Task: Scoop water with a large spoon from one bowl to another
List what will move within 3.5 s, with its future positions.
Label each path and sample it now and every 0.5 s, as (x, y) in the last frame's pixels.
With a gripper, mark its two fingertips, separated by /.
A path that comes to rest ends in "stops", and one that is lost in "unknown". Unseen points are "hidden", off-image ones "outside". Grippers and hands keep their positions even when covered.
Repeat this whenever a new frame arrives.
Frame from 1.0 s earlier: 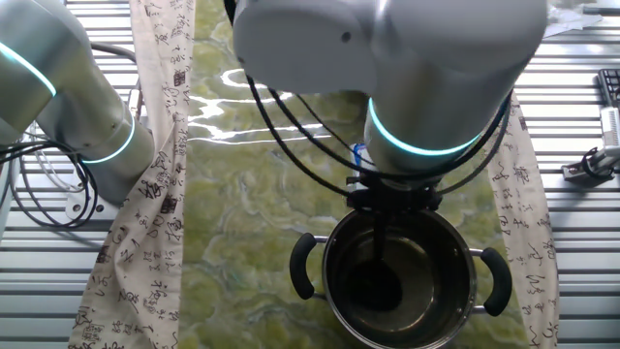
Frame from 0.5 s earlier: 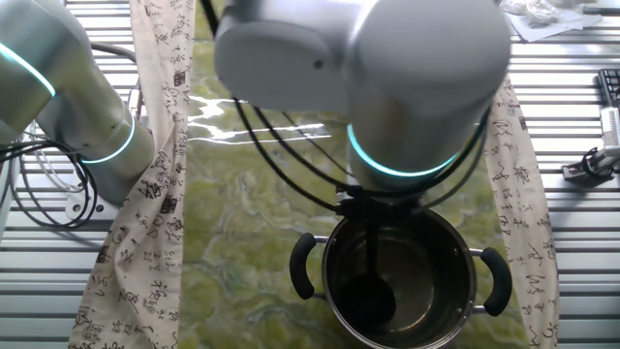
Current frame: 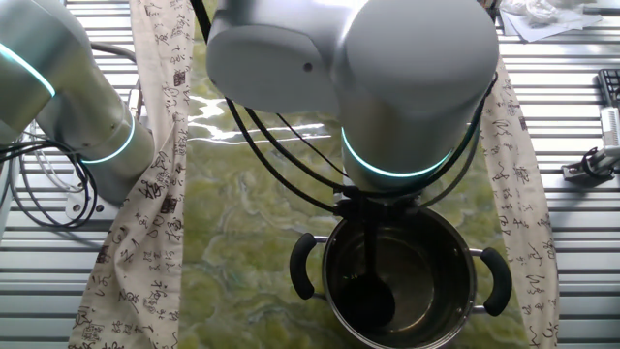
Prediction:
black ladle: (369, 252) (371, 249) (373, 245) (379, 252) (384, 261) stops
gripper: (366, 219)/(378, 219) (368, 218)/(380, 218) (371, 214)/(383, 214) (371, 214)/(384, 213) (361, 212)/(397, 211) (376, 198)/(410, 201) (386, 170)/(411, 181) (391, 147)/(410, 167)

